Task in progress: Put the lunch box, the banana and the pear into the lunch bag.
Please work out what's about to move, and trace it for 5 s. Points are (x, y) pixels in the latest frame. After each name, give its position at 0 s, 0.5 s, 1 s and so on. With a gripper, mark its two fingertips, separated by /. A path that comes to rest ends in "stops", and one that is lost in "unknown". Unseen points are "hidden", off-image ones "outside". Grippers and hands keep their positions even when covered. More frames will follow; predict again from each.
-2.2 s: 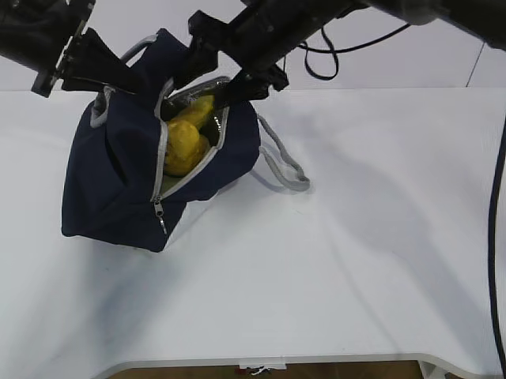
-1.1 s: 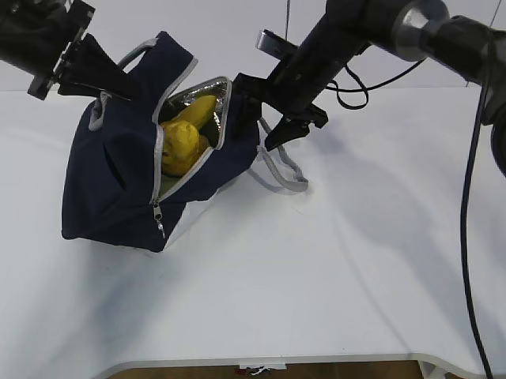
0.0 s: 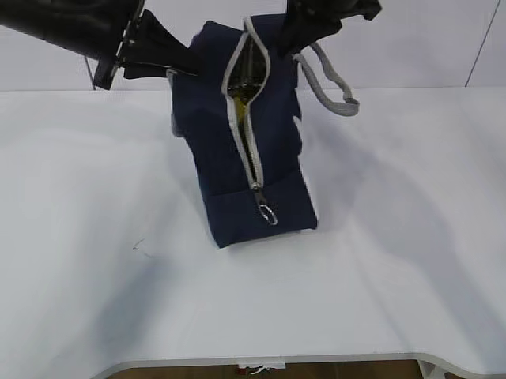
navy lunch bag: (245, 130) (267, 149) (275, 153) (288, 156) stops
yellow pear: (241, 113) (259, 125) hidden hidden hidden hidden hidden hidden hidden hidden hidden
robot's left gripper: (198, 69)/(198, 68) (227, 87)/(227, 87) (221, 96)/(239, 66) (186, 77)/(206, 52) (97, 56)/(128, 50) (76, 13)/(106, 10) outside/(7, 98) outside outside outside/(0, 104) outside/(1, 104)
robot's right gripper: (281, 51)/(282, 51) (306, 71)/(307, 71) (295, 70)/(322, 70) (297, 30)/(330, 33) (321, 47)/(358, 55) (341, 82)/(379, 86) (287, 171)/(324, 158) (303, 221)/(337, 201) (303, 251)/(336, 233) (283, 262)/(314, 246) (273, 262)/(303, 246)

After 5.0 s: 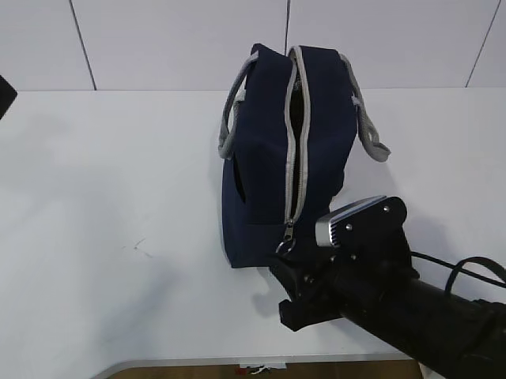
robot's right gripper: (274, 264)/(304, 248) (256, 273)/(284, 253) (264, 265)/(293, 248) (273, 277)/(302, 260) (276, 271)/(305, 255) (278, 259)/(308, 244) (268, 262)/(297, 247) (260, 259)/(289, 242) (262, 259)/(291, 243) (268, 260)/(288, 249) (270, 258)/(286, 250)

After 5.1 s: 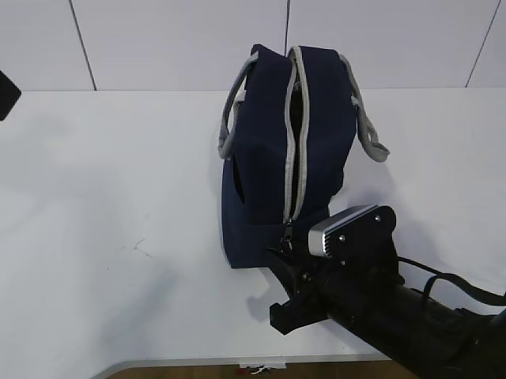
navy lunch bag: (288, 156) (288, 156) (288, 156) (288, 156) (288, 156) (286, 154) (278, 151) (271, 149) (269, 149) (265, 146) (260, 144)
robot's left gripper: outside/(5, 104) outside/(5, 104) outside/(5, 104) outside/(7, 103) outside/(9, 103) outside/(12, 106) (14, 125)/(36, 131) (67, 147)/(89, 152) (127, 159)/(143, 163) (150, 170)/(165, 175) (160, 170)/(173, 175)
robot's right gripper: (270, 258)/(286, 250) (276, 255)/(288, 249) (281, 257)/(286, 255) (285, 254)/(286, 254) (296, 251)/(297, 251) (292, 222)/(293, 222) (269, 170)/(270, 170) (254, 116)/(255, 115) (254, 120)/(255, 120) (245, 98)/(246, 97) (239, 72)/(240, 72)

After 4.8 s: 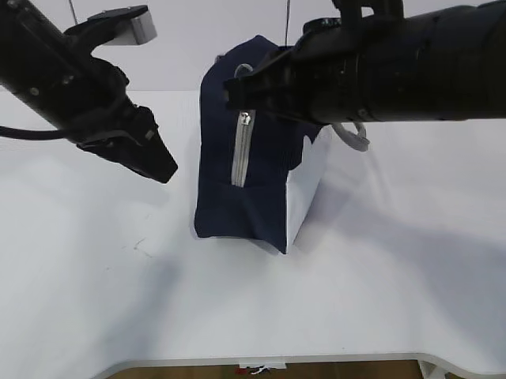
navy lunch bag: (263, 144) (257, 144) (253, 141) (258, 143) (259, 141) (260, 140) (260, 139) (256, 147) (249, 156) (245, 166) (230, 172)
robot's left gripper: (156, 168)/(169, 173) (162, 168)/(175, 173) (162, 168)/(176, 173) (165, 160)/(179, 165) (189, 126)/(203, 130) (195, 102)/(211, 105) (205, 104)/(211, 106) (196, 129)/(196, 129) (179, 159)/(179, 159) (170, 174)/(170, 174) (155, 168)/(155, 168)
robot's right gripper: (243, 93)/(244, 92) (238, 78)/(239, 78) (231, 67)/(232, 67) (252, 49)/(253, 49) (257, 44)/(258, 44) (257, 38)/(258, 38) (258, 38)/(259, 38) (257, 40)/(258, 40) (258, 39)/(260, 39) (296, 34)/(297, 34) (283, 36)/(284, 36)

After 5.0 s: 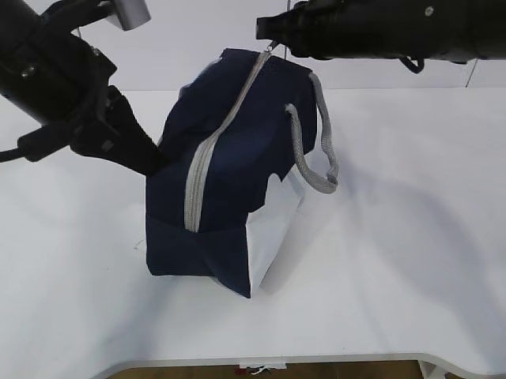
navy lunch bag: (230, 171) (226, 175) (229, 186) (230, 189) (228, 190) (225, 193) (221, 194) (204, 191) (200, 190) (184, 181) (174, 177)
robot's left gripper: (156, 167)/(156, 167) (152, 175)/(152, 175) (142, 169)/(156, 177) (153, 83)/(182, 82) (196, 88)/(224, 87) (210, 102)/(211, 102) (202, 97)/(203, 97) (188, 91)/(188, 92) (187, 91)/(187, 91) (186, 79)/(187, 79) (175, 68)/(176, 69)
robot's right gripper: (285, 34)/(286, 34) (273, 44)/(274, 44) (264, 49)/(265, 49) (264, 54)/(265, 54) (264, 54)/(265, 54) (264, 54)/(265, 54) (261, 81)/(262, 81) (250, 57)/(251, 57) (251, 57)/(252, 57) (273, 85)/(273, 85) (266, 113)/(267, 113)

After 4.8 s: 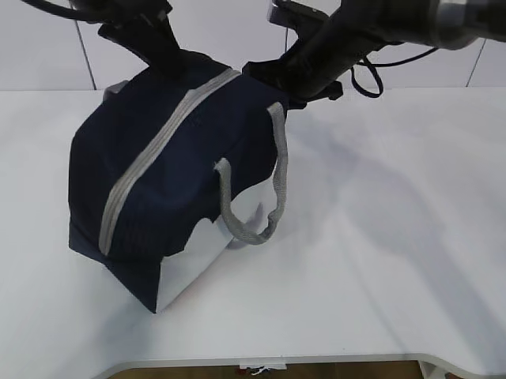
navy lunch bag: (175, 175) (174, 179) (173, 184) (170, 185) (164, 185) stops
robot's left gripper: (177, 68)/(177, 68) (174, 70)/(175, 70) (179, 95)/(179, 95) (180, 104)/(181, 104) (153, 100)/(172, 109) (111, 51)/(134, 62) outside/(14, 38) outside outside stops
robot's right gripper: (268, 110)/(269, 110) (265, 111)/(266, 111) (262, 105)/(270, 107) (252, 95)/(283, 100) (278, 76)/(311, 75) (298, 44)/(334, 43) (374, 52)/(416, 46) (486, 96)/outside outside outside outside

